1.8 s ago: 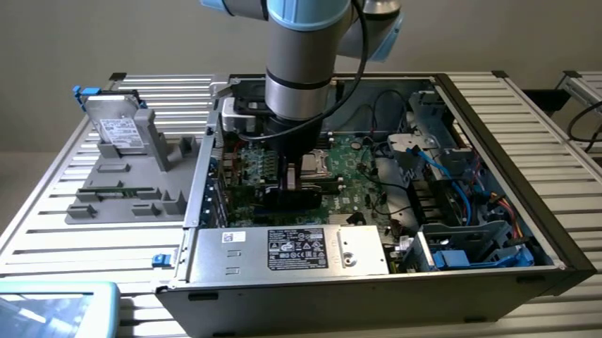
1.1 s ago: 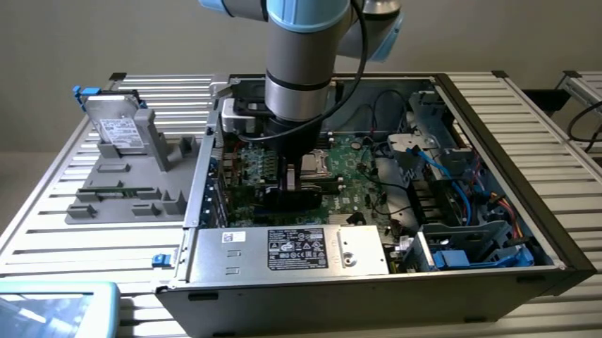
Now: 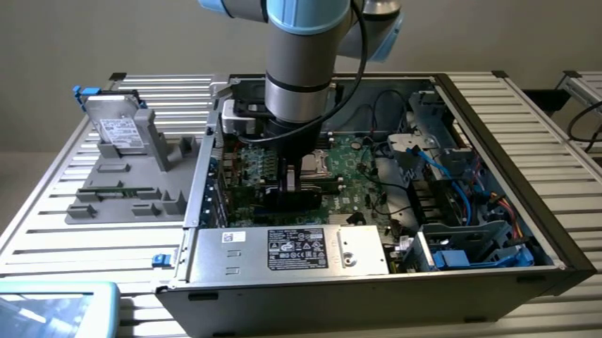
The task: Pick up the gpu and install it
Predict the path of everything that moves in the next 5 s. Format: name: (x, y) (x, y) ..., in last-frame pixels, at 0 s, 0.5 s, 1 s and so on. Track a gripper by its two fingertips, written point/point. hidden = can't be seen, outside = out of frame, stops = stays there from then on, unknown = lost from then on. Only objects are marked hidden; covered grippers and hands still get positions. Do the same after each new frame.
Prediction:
gripper: (283, 194)/(283, 203) (283, 194)/(283, 203) (283, 191)/(283, 206) (283, 183)/(284, 201) (282, 173)/(283, 191) (282, 164)/(282, 182) (282, 162)/(282, 180) (282, 162)/(282, 180) (282, 162)/(282, 180) (282, 164)/(282, 178) (281, 170)/(281, 173)

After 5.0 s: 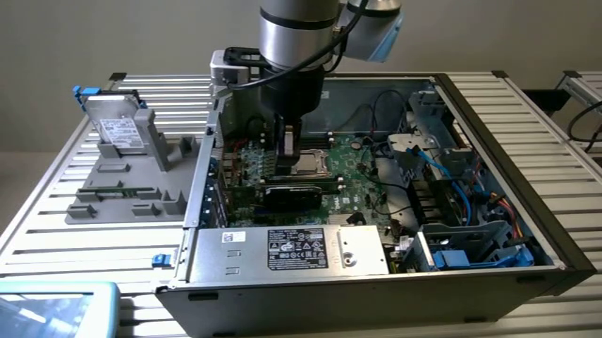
gripper: (281, 170)/(281, 173) (275, 173)/(275, 174) (273, 175)/(273, 176) (271, 177)/(271, 178) (271, 178)/(271, 179) (271, 179)/(271, 180) (270, 180)/(270, 181) (269, 182)/(269, 183) (267, 184)/(267, 184) stops

